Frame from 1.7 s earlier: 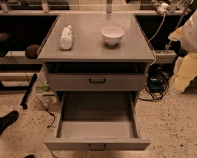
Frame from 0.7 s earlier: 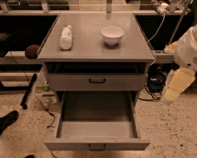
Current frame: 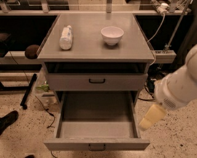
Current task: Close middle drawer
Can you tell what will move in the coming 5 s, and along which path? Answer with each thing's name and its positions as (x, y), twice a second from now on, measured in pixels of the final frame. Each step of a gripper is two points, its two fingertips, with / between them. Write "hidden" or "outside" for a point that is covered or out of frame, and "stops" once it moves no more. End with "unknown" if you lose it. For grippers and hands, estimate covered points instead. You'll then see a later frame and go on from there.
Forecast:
gray drawer with black handle: (97, 121) (97, 121) (97, 121) (97, 121) (97, 121) (97, 121) (97, 121) (97, 121) (97, 120) (97, 119) (97, 116)
robot gripper with yellow fingers: (141, 128)/(155, 83) (132, 130)/(141, 100) (123, 132)/(127, 117) (116, 135)/(117, 129) (115, 136)/(116, 131) (114, 139)/(115, 135) (115, 146)/(115, 142) (115, 151)/(115, 148) (116, 151)/(115, 148) (117, 148)/(116, 145) (116, 145)/(116, 138)

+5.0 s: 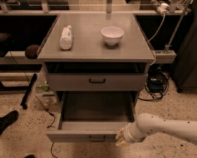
gray drawer with black handle: (97, 116) (97, 107) (97, 104) (97, 104) (97, 104) (97, 103) (97, 101) (97, 99) stops
robot gripper with yellow fingers: (116, 145)/(116, 138) (118, 149)/(117, 123) (118, 149)/(118, 117) (116, 141)/(116, 116) (116, 130)/(118, 117) (119, 122)/(120, 116) (121, 123)/(123, 111) (122, 128)/(127, 105) (123, 129)/(129, 103) (125, 129)/(131, 103) (135, 131)/(139, 104)

